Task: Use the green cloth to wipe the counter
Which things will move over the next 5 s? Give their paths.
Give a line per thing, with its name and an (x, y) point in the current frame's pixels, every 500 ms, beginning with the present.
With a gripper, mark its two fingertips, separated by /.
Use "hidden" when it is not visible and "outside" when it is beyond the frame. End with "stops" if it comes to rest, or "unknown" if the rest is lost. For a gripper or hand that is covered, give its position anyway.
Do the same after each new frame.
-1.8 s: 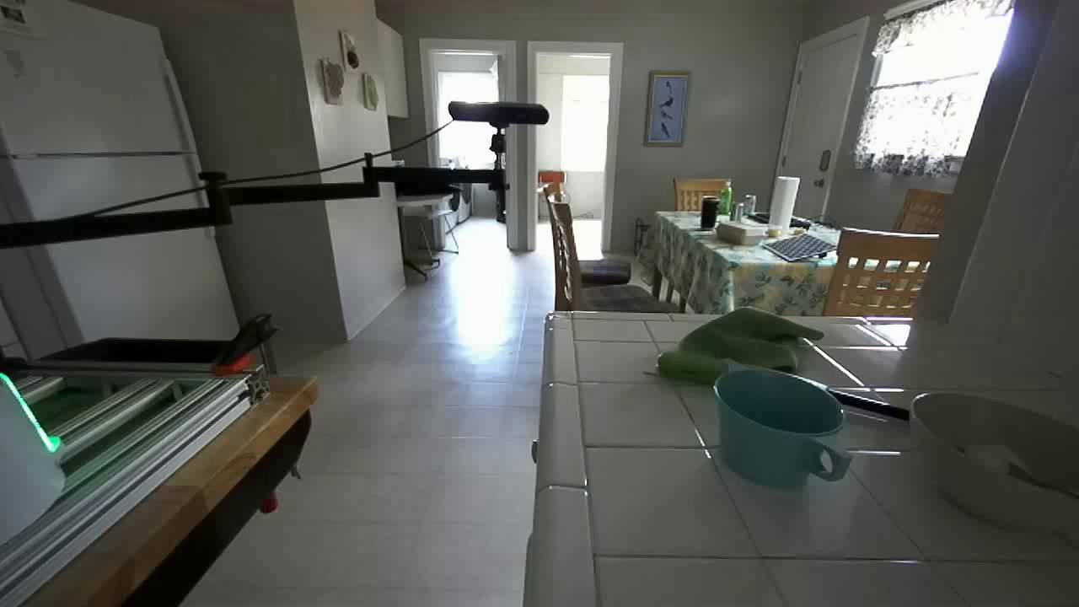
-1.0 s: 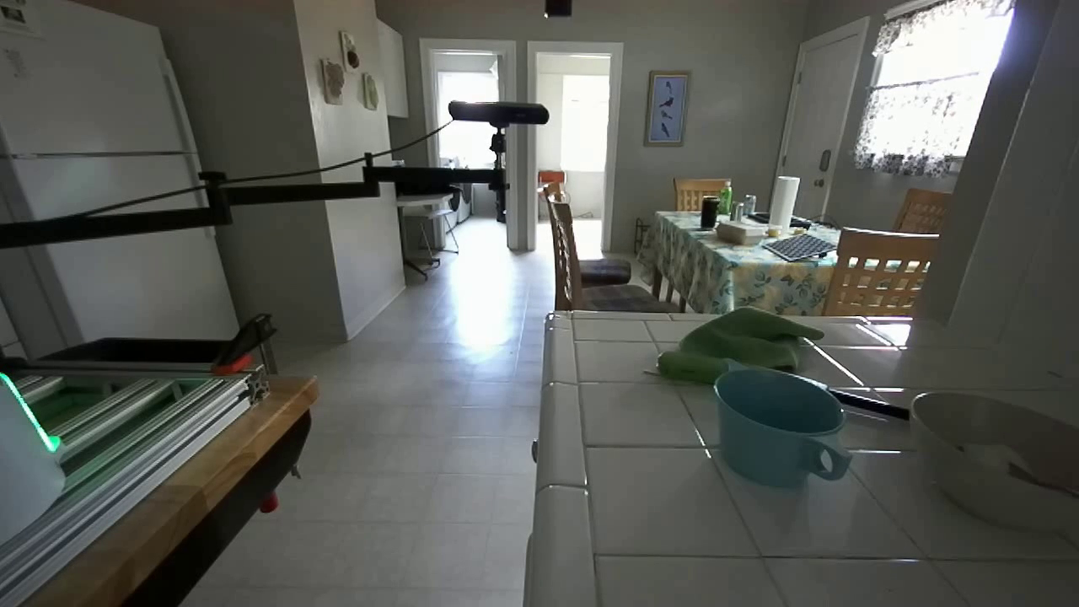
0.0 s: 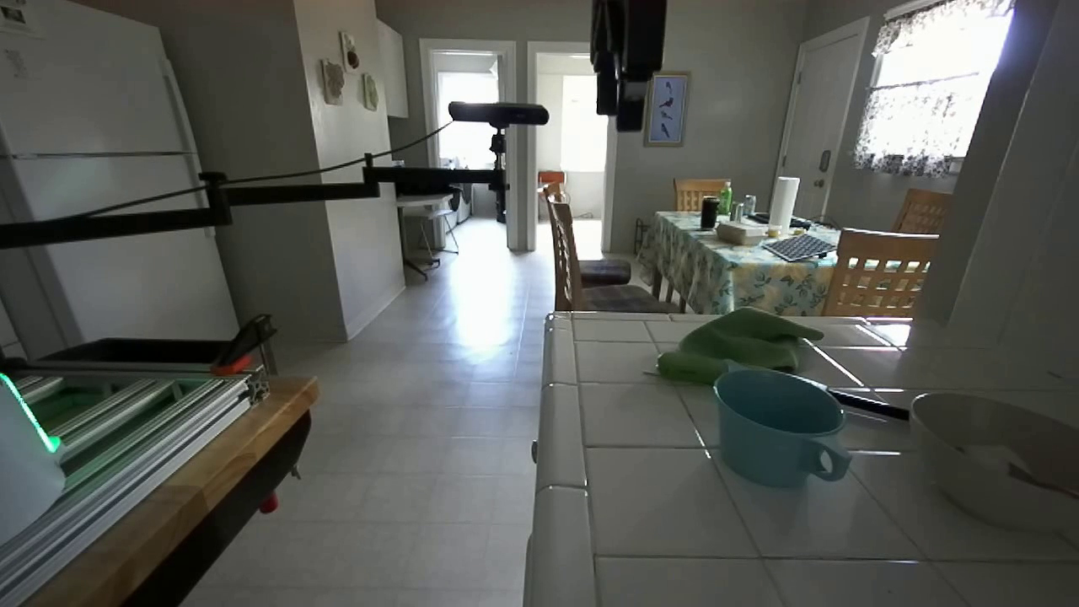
green cloth: (749, 341) (749, 341) (749, 341) (749, 341) (749, 341) (749, 341) (758, 338) (795, 324) (836, 329) (881, 363) (916, 387)
gripper: (632, 130)/(609, 116) (646, 230)/(618, 205) (698, 277)/(657, 254) (728, 299)/(685, 272) (721, 308)/(681, 281) (728, 328)/(685, 303) (741, 340)/(719, 328) (770, 304)/(767, 303) (874, 288)/(871, 288) (906, 326)/(902, 325) (904, 375)/(900, 374)

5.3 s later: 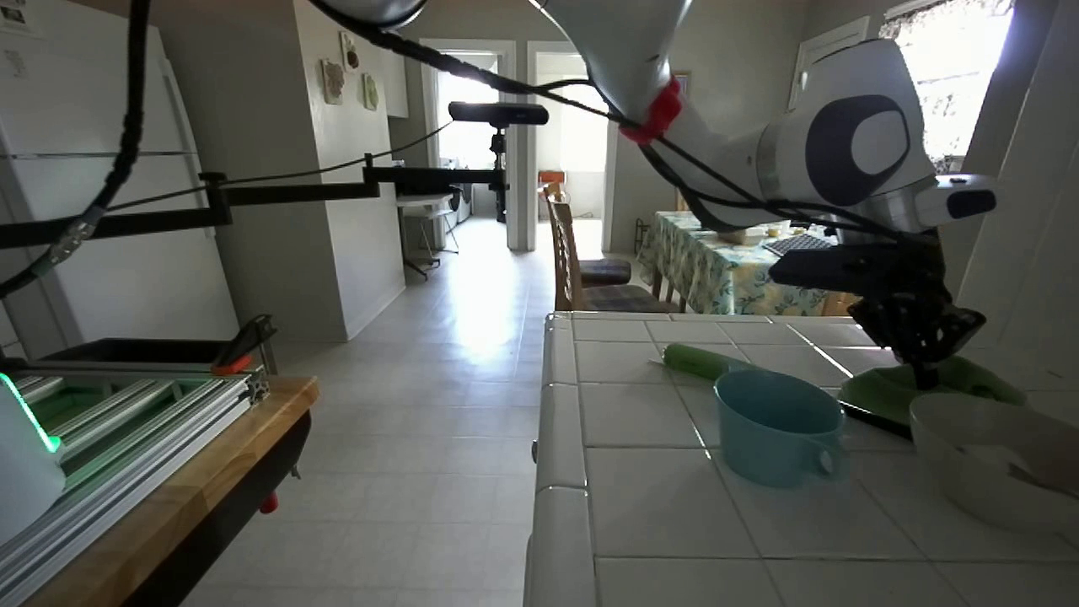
green cloth: (927, 393) (908, 388) (889, 383) (888, 380) (899, 379) (863, 365) (915, 398) (882, 370) (863, 344) (816, 320) (805, 335)
gripper: (925, 383)/(921, 382) (955, 392)/(951, 391) (855, 348)/(851, 347) (944, 404)/(939, 402) (885, 371)/(881, 370) (848, 351)/(845, 349) (912, 389)/(907, 387) (862, 359)/(859, 358) (856, 327)/(853, 325) (822, 289)/(819, 287) (801, 321)/(797, 320)

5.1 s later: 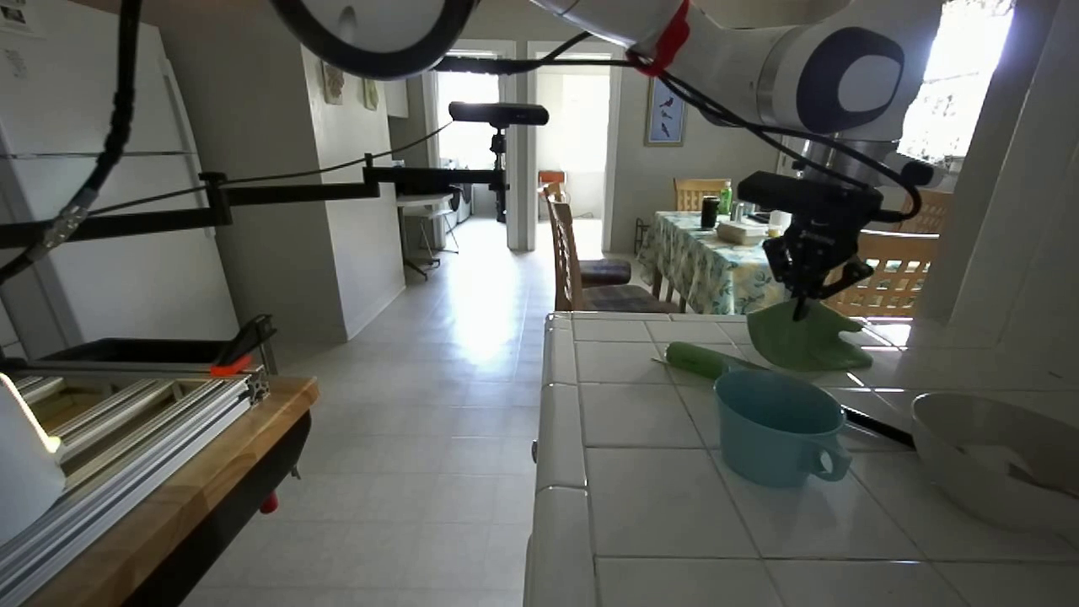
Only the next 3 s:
green cloth: (804, 337) (795, 332) (785, 334) (773, 335) stops
gripper: (797, 319)/(794, 318) (788, 313)/(785, 312) (776, 315)/(773, 314) (763, 318)/(749, 312) (783, 303)/(734, 285) (767, 283)/(702, 263) (721, 256)/(654, 239)

